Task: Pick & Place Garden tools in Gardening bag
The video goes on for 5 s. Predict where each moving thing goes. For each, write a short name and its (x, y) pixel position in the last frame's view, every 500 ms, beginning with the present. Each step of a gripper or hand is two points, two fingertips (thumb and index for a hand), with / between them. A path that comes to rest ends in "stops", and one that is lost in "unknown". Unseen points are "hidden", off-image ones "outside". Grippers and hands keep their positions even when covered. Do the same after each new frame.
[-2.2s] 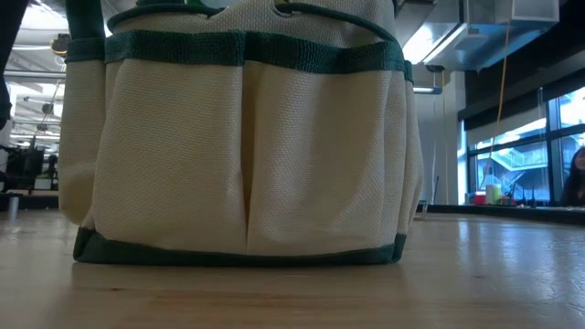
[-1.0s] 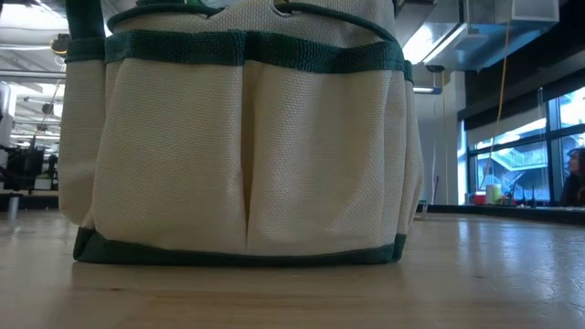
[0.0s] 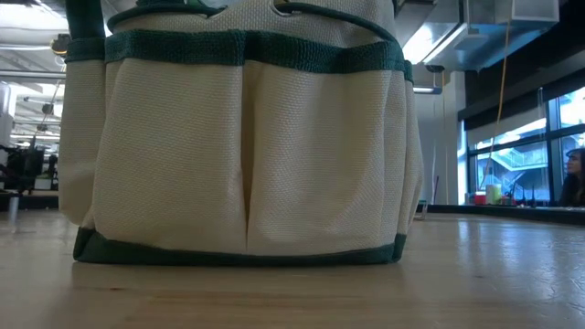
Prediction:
left gripper: outside outside outside outside outside outside outside outside (291, 50)/(306, 46) (304, 43)/(319, 39) outside

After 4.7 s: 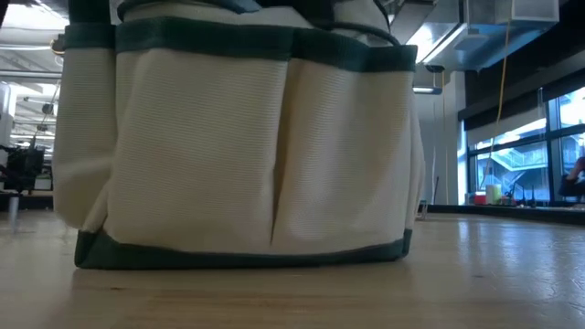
beige canvas gardening bag with green trim: (241, 128) (250, 115) (258, 101) (252, 90) (210, 95) (200, 102) (187, 109) (187, 111) (191, 114) (193, 116) (196, 117)

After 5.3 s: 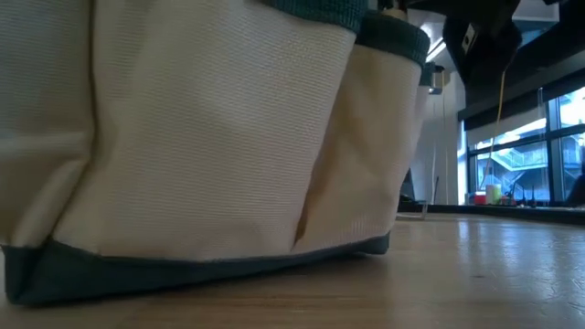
beige canvas gardening bag with green trim: (199, 119) (197, 117) (203, 114) (201, 116) (203, 110) (205, 104) (199, 110) (203, 115) (205, 124) (207, 133) (207, 133)
metal garden tool with wooden handle: (391, 26) hidden hidden hidden hidden hidden hidden hidden hidden (422, 42) (422, 42)
right gripper: (377, 2)/(378, 9) outside outside (369, 3)/(372, 13) (377, 5)/(379, 15) (384, 11)/(386, 20) (377, 11)/(378, 22) outside outside outside outside

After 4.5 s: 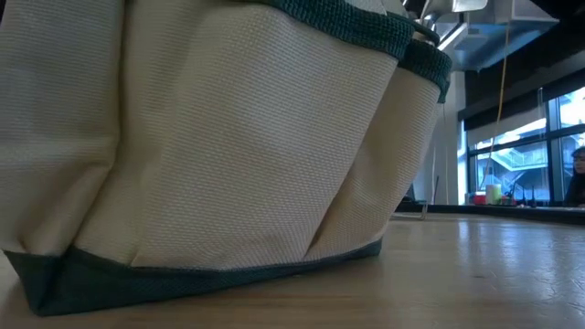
white and green wipes canister: (494, 194) (494, 194) (494, 194) (494, 194) (494, 194) (494, 194) (494, 194) (516, 157) (559, 188) (568, 195) (568, 194)
human hand on the left: outside outside outside outside outside (500, 180)/(494, 177) (495, 184)/(487, 182) (525, 158)/(522, 151) (554, 182)/(551, 180) (560, 186)/(560, 184) (560, 184)/(566, 180)

